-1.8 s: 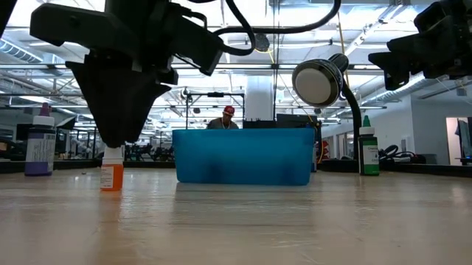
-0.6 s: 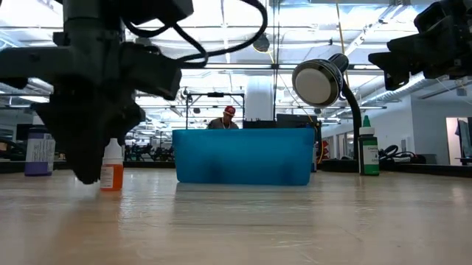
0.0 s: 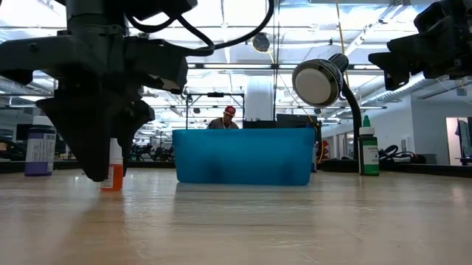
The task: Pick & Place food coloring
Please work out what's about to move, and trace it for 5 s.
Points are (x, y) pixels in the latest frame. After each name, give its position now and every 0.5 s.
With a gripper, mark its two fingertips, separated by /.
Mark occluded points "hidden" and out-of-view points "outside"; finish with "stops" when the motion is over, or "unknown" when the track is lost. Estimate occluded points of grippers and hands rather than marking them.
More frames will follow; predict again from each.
small orange food coloring bottle: (112, 166) (112, 166) (112, 166) (112, 166) (114, 166) (126, 123) (172, 117) (218, 111) hidden hidden hidden
robot's left gripper: (126, 181)/(109, 183) (128, 181)/(112, 182) (135, 181)/(119, 184) (130, 197)/(112, 201) (122, 196)/(108, 199) (133, 152)/(128, 151) (215, 79)/(215, 78) (225, 121)/(225, 120) (220, 167)/(219, 167) (224, 166)/(223, 166) (226, 134)/(225, 134)

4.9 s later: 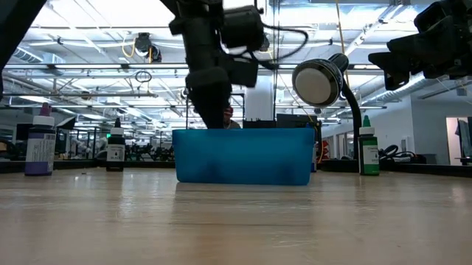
robot's left gripper: (226, 143)/(225, 142) (143, 85)/(142, 79) (29, 107)/(36, 105) outside outside outside outside (85, 118)/(86, 116) (201, 74)/(202, 72) (202, 141)/(202, 141) (204, 162)/(205, 162)

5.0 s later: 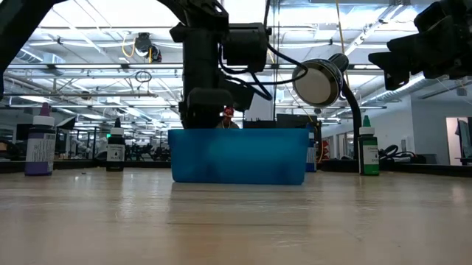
purple food coloring bottle: (41, 141) (41, 141) (41, 141) (41, 141) (41, 141) (41, 141) (25, 141) (19, 140) (24, 140) (26, 141) (29, 141)
robot's left gripper: (204, 162)/(205, 162) (202, 158)/(207, 159) (161, 92)/(165, 90) (100, 61)/(111, 56) (40, 119)/(49, 122) (34, 143)/(42, 148) (35, 161)/(43, 165) (33, 163)/(41, 166) (66, 145)/(74, 144) (58, 116)/(64, 113) (27, 113)/(38, 112)

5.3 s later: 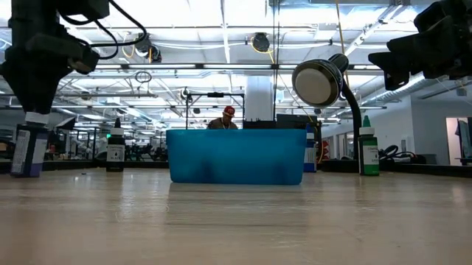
purple food coloring bottle: (32, 141) (34, 141) (33, 141) (35, 140) (39, 140) (48, 140) (54, 132) (94, 91) (141, 60) (203, 73) (201, 110)
robot's left gripper: (33, 121)/(43, 118) (36, 120)/(44, 119) (29, 121)/(38, 120) (25, 131)/(39, 131) (29, 131)/(47, 131) (44, 135)/(61, 132) (42, 147)/(56, 146) (48, 145)/(55, 144) (144, 49)/(150, 40) (207, 83)/(210, 78) (203, 111)/(207, 110)

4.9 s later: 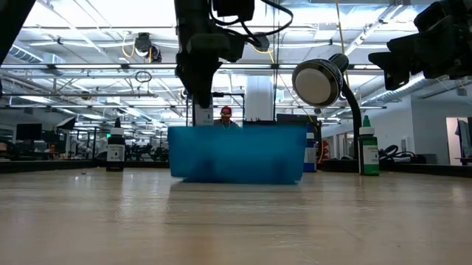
purple food coloring bottle: (202, 110) (198, 113) (195, 119) (192, 126) (189, 133) (187, 138) stops
blue plastic bin: (237, 154) (236, 155) (234, 156) (231, 156) (228, 156) stops
robot's left gripper: (204, 109)/(207, 108) (200, 111)/(204, 110) (191, 124)/(195, 123) (188, 136)/(192, 136) (188, 143)/(195, 142) (169, 106)/(177, 108) (140, 98)/(149, 100) (115, 121)/(130, 120) (112, 145)/(126, 144) (114, 153)/(127, 152) (117, 152)/(124, 152)

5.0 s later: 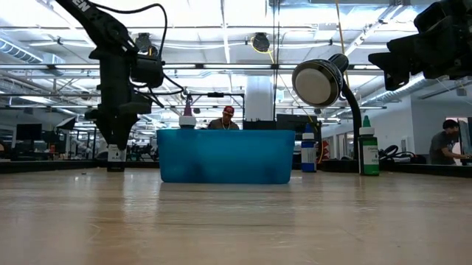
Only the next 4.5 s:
black food coloring bottle: (117, 146) (154, 88) (218, 27) (243, 93) (246, 108) (237, 129) (235, 140) stops
robot's left gripper: (117, 152)/(124, 152) (156, 102)/(162, 100) (220, 33)/(225, 26) (245, 98)/(249, 95) (248, 116)/(252, 113) (239, 129)/(244, 128) (236, 144)/(240, 144) (235, 114)/(248, 106) (197, 58)/(204, 47) (139, 86)/(134, 69)

